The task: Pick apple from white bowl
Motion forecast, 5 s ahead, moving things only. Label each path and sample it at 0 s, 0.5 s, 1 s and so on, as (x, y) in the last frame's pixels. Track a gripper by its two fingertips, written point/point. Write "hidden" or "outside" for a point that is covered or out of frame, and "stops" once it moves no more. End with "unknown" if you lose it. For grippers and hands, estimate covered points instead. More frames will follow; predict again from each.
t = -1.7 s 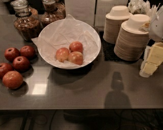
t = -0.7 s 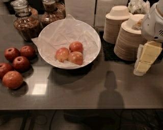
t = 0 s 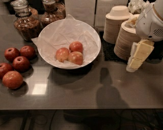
robot gripper: (130, 70)/(125, 25) (117, 67)/(111, 30) (108, 65)/(102, 34) (103, 63)/(95, 32) (94, 60)/(85, 27) (84, 57)/(74, 28) (80, 56)/(72, 32) (78, 57)/(71, 33) (79, 59)/(70, 30) (78, 59)/(68, 28) (75, 58)/(65, 29)

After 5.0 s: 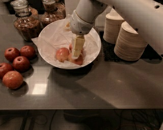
red-yellow apple: (76, 58) (76, 58) (76, 58) (76, 57) (76, 57) (77, 58) (78, 57) (80, 56) stops
robot gripper: (75, 58)/(65, 29) (74, 58)/(64, 30) (71, 59)/(62, 32) (67, 59)/(59, 34) (65, 59)/(58, 34) (67, 60)/(58, 32) (67, 61)/(59, 34) (68, 63)/(60, 37) (68, 64)/(60, 40) (67, 64)/(60, 42) (65, 61)/(60, 45)

